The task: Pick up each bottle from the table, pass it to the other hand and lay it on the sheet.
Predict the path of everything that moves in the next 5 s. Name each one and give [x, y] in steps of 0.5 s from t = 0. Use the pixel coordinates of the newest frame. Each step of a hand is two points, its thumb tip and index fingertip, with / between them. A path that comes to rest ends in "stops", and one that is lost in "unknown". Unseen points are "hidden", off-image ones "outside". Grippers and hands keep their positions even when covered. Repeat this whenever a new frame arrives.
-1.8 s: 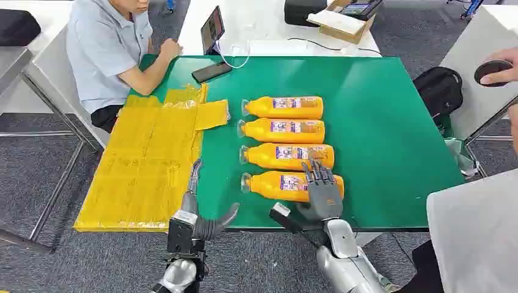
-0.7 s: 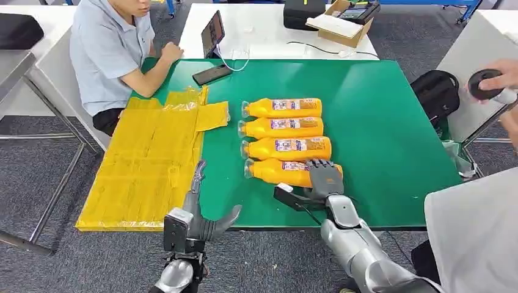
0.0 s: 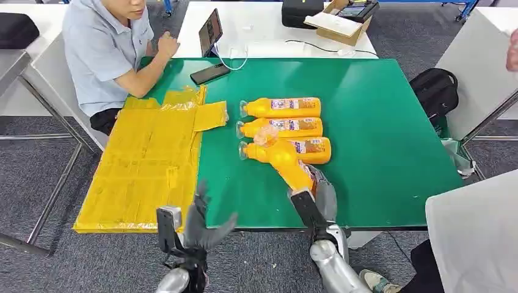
orange detergent bottle: [288, 162] [247, 179] [214, 198] [206, 198] [183, 181] [154, 160] [168, 165] [182, 169] [196, 174] [191, 175] [182, 174]
orange detergent bottle: [287, 150] [287, 150] [287, 150] [287, 150] [287, 150] [287, 150] [287, 150] [287, 150] [287, 150] [300, 167] [291, 181]
left robot hand: [236, 214]/[203, 183] [246, 225]/[217, 190] [242, 214]/[214, 175] [236, 208]/[206, 175] [207, 192]/[177, 161] [172, 172]/[144, 142] [188, 180]/[164, 145] [205, 187]/[184, 147] [221, 194]/[204, 149] [193, 169]/[155, 132] [161, 175]/[101, 145]
right robot hand: [291, 193]/[306, 165] [258, 207]/[265, 171] [242, 225]/[233, 185] [235, 232]/[222, 185] [234, 236]/[231, 182] [233, 240]/[244, 180] [234, 240]/[243, 182] [235, 240]/[243, 183] [236, 240]/[242, 185] [233, 247]/[236, 189] [295, 209]/[308, 168]
human hand (seated person's right) on the left: [168, 33]/[177, 41] [143, 87]/[152, 93] [144, 111]/[150, 118] [146, 114]/[151, 121] [146, 113]/[151, 120] [146, 112]/[151, 117] [173, 115]/[179, 121] [200, 118]/[207, 125] [227, 121]/[235, 129] [259, 168]/[261, 177] [246, 165]/[248, 182]
human hand (operator's right) on the right: [513, 39]/[508, 63] outside [515, 117]/[511, 136] outside outside outside outside outside outside [501, 49]/[487, 32] [478, 52]/[467, 38]

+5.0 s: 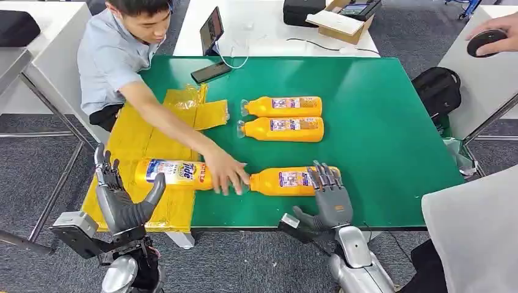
orange detergent bottle: [182, 174] [167, 124] [159, 94] stops
orange detergent bottle: [291, 181] [291, 179] [291, 175] [291, 170] [288, 166] [278, 159] [221, 200] [217, 207] [198, 192] [182, 179] [178, 177]
left robot hand: [161, 175]/[101, 145] [171, 173]/[113, 140] [182, 172]/[131, 137] [195, 174]/[152, 138] [209, 187]/[171, 149] [230, 217]/[201, 178] [240, 219]/[211, 170] [241, 222]/[214, 172] [221, 202]/[186, 173] [205, 185]/[166, 172] [203, 181]/[174, 164]
right robot hand: [295, 209]/[308, 168] [304, 201]/[310, 159] [308, 192]/[311, 155] [306, 185]/[312, 156] [300, 186]/[309, 158] [282, 193]/[296, 163] [248, 227]/[241, 191] [242, 235]/[234, 200] [244, 238]/[235, 194] [246, 239]/[237, 189] [248, 229]/[242, 185]
human hand (seated person's right) on the left: [246, 165]/[248, 182] [214, 118]/[214, 132] [177, 105]/[177, 115] [153, 127]/[153, 133] [157, 124]/[158, 130] [159, 124]/[160, 130] [159, 124]/[160, 130] [157, 122]/[159, 129] [144, 124]/[147, 132] [133, 126]/[136, 135] [128, 127]/[131, 136]
human hand (operator's right) on the right: [478, 52]/[467, 38] [452, 67]/[440, 56] [433, 83]/[423, 71] [439, 82]/[429, 73] [471, 65]/[458, 71] [511, 69]/[503, 87] [507, 125]/[499, 146] [514, 124]/[509, 143] [511, 99]/[508, 117] [507, 79]/[506, 97] [499, 83]/[500, 103]
human hand with red bracelet (operator's left) on the left: outside outside outside outside outside outside outside outside outside [467, 110]/[436, 139] [440, 104]/[410, 123]

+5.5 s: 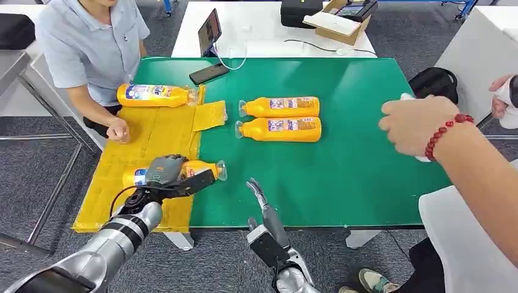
orange detergent bottle: [174, 175] [181, 174] [176, 174] [174, 175] [165, 156] [151, 117] [152, 113] stops
orange detergent bottle: [282, 129] [282, 129] [291, 135] [290, 162] [289, 176] [289, 172] [287, 172] [288, 170] [287, 168] [275, 162] [261, 160]
left robot hand: [202, 177]/[183, 156] [207, 189]/[198, 145] [188, 165]/[147, 138] [163, 169]/[112, 146] [157, 172]/[100, 149] [179, 175]/[124, 145] [197, 172]/[149, 138] [205, 172]/[161, 137] [212, 175]/[171, 140] [215, 188]/[177, 154] [217, 199]/[183, 165]
right robot hand: [251, 219]/[247, 182] [253, 218]/[251, 184] [260, 220]/[262, 185] [272, 213]/[282, 171] [292, 202]/[305, 158] [315, 189]/[323, 148] [308, 187]/[313, 149] [305, 184]/[309, 153] [302, 181]/[304, 156] [295, 180]/[295, 149] [285, 182]/[283, 146]
human hand (seated person's right) on the left: [123, 128]/[127, 137] [153, 81]/[156, 90] [258, 134]/[259, 146] [250, 148]/[248, 166] [220, 141]/[218, 161] [158, 109]/[156, 126] [102, 113]/[104, 122] [109, 116]/[112, 124] [115, 118]/[119, 125] outside outside
human hand (operator's right) on the right: [490, 87]/[495, 109] outside outside outside [453, 52]/[437, 36] [421, 79]/[404, 67] [412, 93]/[394, 81] [420, 98]/[406, 83] [435, 94]/[425, 81] [480, 61]/[473, 63] [516, 34]/[512, 49]
human hand with red bracelet (operator's left) on the left: [413, 99]/[384, 108] [504, 43]/[447, 58] outside outside outside outside outside outside outside outside outside

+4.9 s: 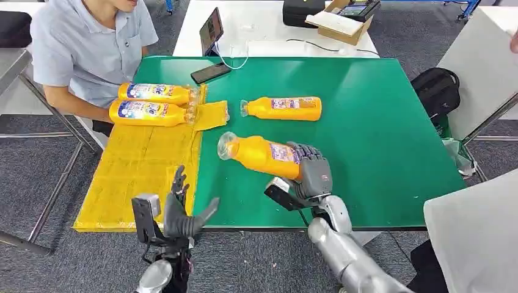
orange detergent bottle: [266, 157] [242, 169] [217, 182] [202, 188] [203, 188] [187, 182] [165, 171] [172, 170] [176, 171] [177, 175] [181, 177]
left robot hand: [217, 198]/[182, 166] [219, 201]/[187, 160] [221, 204]/[191, 155] [223, 202]/[197, 155] [222, 195]/[196, 162] [204, 186]/[172, 163] [185, 176]/[159, 157] [196, 176]/[185, 151] [202, 174]/[194, 152] [206, 177]/[197, 153] [226, 177]/[215, 156]
right robot hand: [289, 180]/[288, 143] [267, 193]/[261, 155] [245, 207]/[233, 166] [232, 215]/[215, 171] [229, 220]/[214, 168] [230, 226]/[230, 168] [246, 222]/[262, 162] [259, 217]/[271, 161] [248, 225]/[256, 168] [245, 227]/[251, 171] [244, 228]/[250, 175]
human hand (seated person's right) on the left: outside outside outside outside outside outside outside outside [117, 66]/[121, 75] [196, 75]/[199, 86] [259, 111]/[259, 123]
human hand (operator's right) on the right: [516, 34]/[512, 49] outside outside outside [507, 111]/[496, 137] [501, 90]/[484, 112] [512, 83]/[501, 96] [514, 98]/[505, 113] [509, 93]/[503, 109] [506, 89]/[506, 104] outside
human hand with red bracelet (operator's left) on the left: outside outside outside outside outside outside [461, 154]/[435, 181] [411, 138]/[383, 146] [440, 113]/[408, 122] [461, 98]/[429, 104] [487, 74]/[456, 81]

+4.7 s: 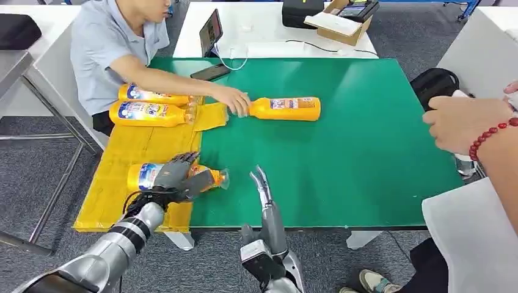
orange detergent bottle: [177, 177] [183, 177] [182, 175] [179, 174] [155, 146] [148, 137] stops
orange detergent bottle: [283, 108] [294, 126] [295, 168] [287, 182] [285, 185] [284, 183] [281, 179] [278, 175] [271, 171] [273, 159] [295, 136]
left robot hand: [209, 180]/[198, 153] [232, 179]/[219, 155] [227, 190]/[199, 148] [186, 185]/[135, 148] [176, 185]/[118, 148] [189, 181]/[135, 142] [208, 182]/[160, 138] [220, 185]/[177, 138] [222, 187]/[180, 140] [224, 193]/[185, 148] [228, 206]/[196, 165]
right robot hand: [244, 227]/[250, 172] [244, 229]/[250, 176] [252, 228]/[259, 176] [288, 213]/[301, 168] [308, 206]/[316, 164] [307, 201]/[312, 158] [302, 195]/[304, 154] [299, 188]/[301, 153] [294, 186]/[297, 158] [287, 182]/[297, 158] [283, 173]/[312, 151]
human hand (seated person's right) on the left: [247, 98]/[248, 111] [262, 125]/[261, 137] [252, 164]/[249, 179] [223, 167]/[219, 188] [192, 142]/[186, 160] [180, 122]/[183, 141] [140, 116]/[143, 130] [112, 114]/[113, 123] outside outside outside
human hand (operator's right) on the right: [506, 89]/[507, 104] outside outside [469, 50]/[448, 37] [443, 71]/[422, 59] [426, 84]/[405, 73] [420, 95]/[404, 82] [417, 98]/[403, 89] [448, 55]/[424, 57] [489, 38]/[462, 52] [510, 97]/[497, 121]
human hand with red bracelet (operator's left) on the left: [461, 97]/[431, 102] [495, 66]/[465, 74] outside outside outside outside outside outside outside outside outside

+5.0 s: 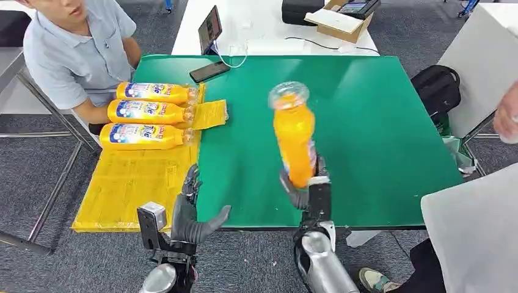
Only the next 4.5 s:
orange detergent bottle: [295, 136] [254, 161] [213, 186] [189, 201] [187, 198] [183, 188] [173, 172] [167, 167] stops
left robot hand: [228, 206]/[196, 165] [228, 209]/[198, 163] [228, 211]/[201, 160] [227, 213]/[202, 159] [225, 211]/[208, 171] [217, 199]/[200, 171] [189, 185]/[171, 155] [178, 182]/[163, 147] [185, 185]/[173, 146] [192, 189]/[184, 145]
right robot hand: [283, 173]/[312, 151] [262, 191]/[273, 161] [241, 209]/[235, 172] [228, 220]/[212, 179] [228, 225]/[219, 173] [240, 222]/[247, 166] [264, 219]/[275, 164] [272, 219]/[278, 165] [267, 219]/[270, 166] [263, 220]/[261, 167]
human hand (operator's right) on the right: [510, 97]/[497, 121] outside outside [516, 125]/[512, 146] outside outside outside outside outside outside
human hand with red bracelet (operator's left) on the left: outside outside outside outside outside [510, 138]/[468, 171] [447, 133]/[410, 151] [426, 116]/[390, 127] [461, 92]/[423, 110] [496, 69]/[456, 93]

